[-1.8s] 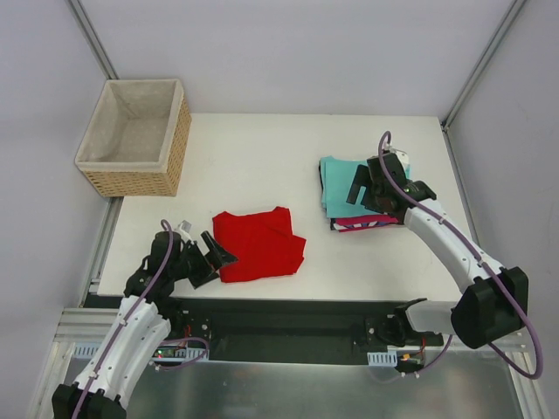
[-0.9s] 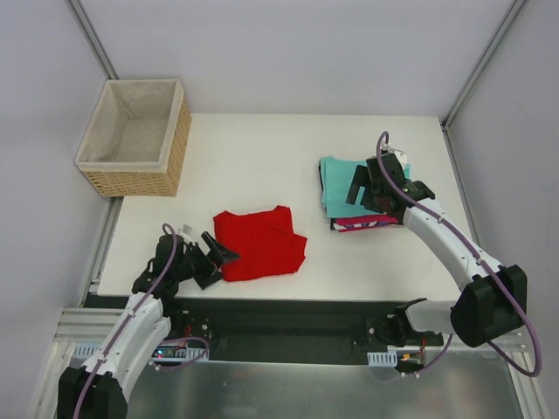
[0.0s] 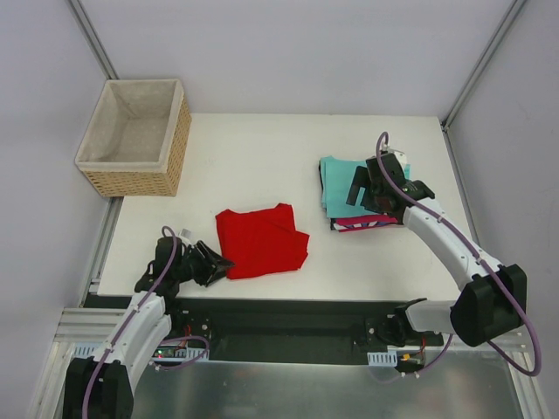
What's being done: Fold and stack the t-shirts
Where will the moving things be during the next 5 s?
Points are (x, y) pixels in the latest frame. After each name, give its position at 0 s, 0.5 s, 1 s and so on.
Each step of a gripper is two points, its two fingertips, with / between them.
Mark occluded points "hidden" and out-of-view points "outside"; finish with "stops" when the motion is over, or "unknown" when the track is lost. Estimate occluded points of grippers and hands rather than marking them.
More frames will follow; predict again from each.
red folded t-shirt: (260, 243) (260, 243) (260, 243) (260, 243) (260, 243) (259, 243) (258, 242) (257, 241) (261, 229) (270, 214) (301, 196)
robot's left gripper: (227, 270)/(233, 262) (228, 270)/(231, 265) (227, 270)/(229, 266) (227, 268)/(229, 266) (227, 268)/(228, 266) (227, 268)/(228, 266) (227, 268)/(228, 266) (227, 266)/(228, 265) (226, 245)/(227, 244) (235, 227)/(236, 226) (269, 213)/(270, 213)
robot's right gripper: (353, 200)/(384, 208) (335, 189)/(364, 196) (296, 188)/(318, 195) (286, 208)/(303, 217) (278, 210)/(293, 220) (273, 209)/(285, 218) (279, 218)/(279, 218) (278, 216)/(278, 216) (277, 205)/(277, 205) (289, 189)/(289, 189) (317, 168)/(317, 168)

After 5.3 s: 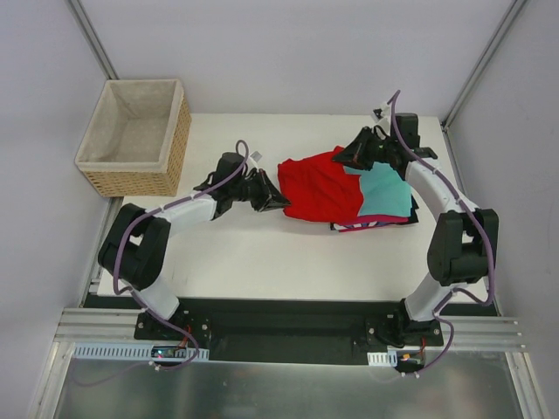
red folded t-shirt: (320, 186) (342, 179) (358, 177) (363, 179) stops
robot's left gripper: (290, 202)/(291, 202) (312, 195)/(312, 194) (330, 194)/(331, 193) (331, 196)/(332, 195) (332, 196)/(333, 196) (334, 195)/(335, 194) (335, 196)/(336, 195) (329, 202)/(341, 192) (297, 193)/(316, 186) (233, 227)/(257, 223) (230, 229)/(254, 226)
robot's right gripper: (334, 159)/(334, 159) (356, 148)/(356, 149) (369, 148)/(370, 148) (377, 150)/(377, 151) (383, 151)/(383, 152) (384, 154)/(384, 155) (391, 160)/(391, 161) (399, 151)/(409, 170) (380, 103)/(402, 115) (366, 191)/(394, 197) (354, 180)/(382, 182)

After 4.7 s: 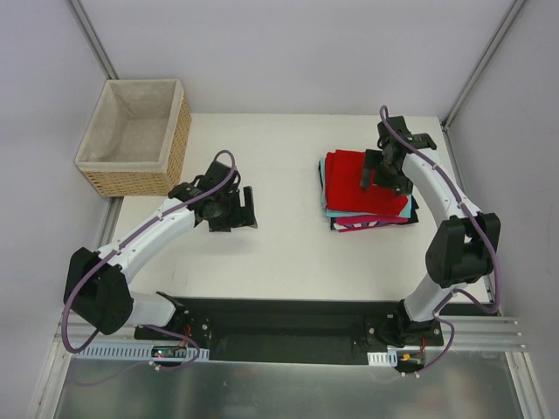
red folded t-shirt: (365, 182) (365, 183) (365, 184) (373, 177) (379, 172) stops
stack of teal, pink and dark t-shirts: (367, 193) (367, 193) (368, 193) (375, 187) (380, 182) stops
cloth-lined wicker basket: (136, 140) (136, 140) (136, 140) (136, 140) (136, 140) (136, 140) (136, 140) (136, 140) (137, 140) (141, 145) (164, 162)
robot's left gripper: (231, 228)/(256, 225) (229, 229)/(254, 226) (226, 229)/(251, 226) (226, 229)/(251, 226) (225, 229)/(249, 225) (220, 211)/(248, 207) (153, 150)/(185, 140) (155, 152)/(184, 144) (158, 157)/(180, 151) (178, 165)/(179, 165) (209, 188)/(211, 188)
robot's right gripper: (367, 191)/(395, 195) (354, 184)/(381, 186) (356, 194)/(380, 199) (363, 187)/(387, 194) (372, 178)/(395, 186) (372, 165)/(398, 173) (336, 186)/(363, 187) (330, 200)/(357, 199) (328, 201)/(355, 200) stops

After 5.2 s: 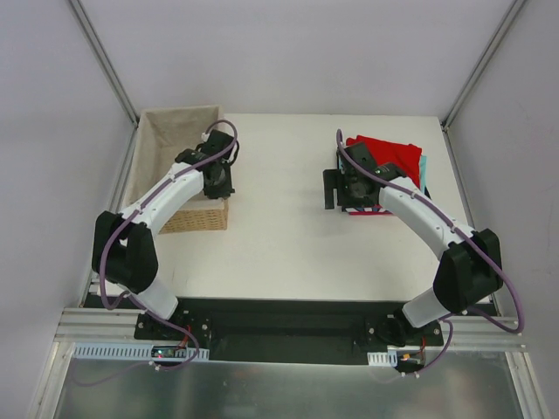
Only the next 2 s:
cloth-lined wicker basket: (178, 171) (190, 175) (200, 177) (202, 181) (202, 182)
robot's left gripper: (223, 198)/(225, 198) (237, 204)/(239, 204) (230, 210)/(261, 207) (218, 204)/(250, 203) (206, 168)/(243, 165)
robot's right gripper: (328, 206)/(354, 205) (331, 215)/(358, 212) (328, 217)/(355, 214) (329, 213)/(356, 210) (337, 184)/(371, 182)

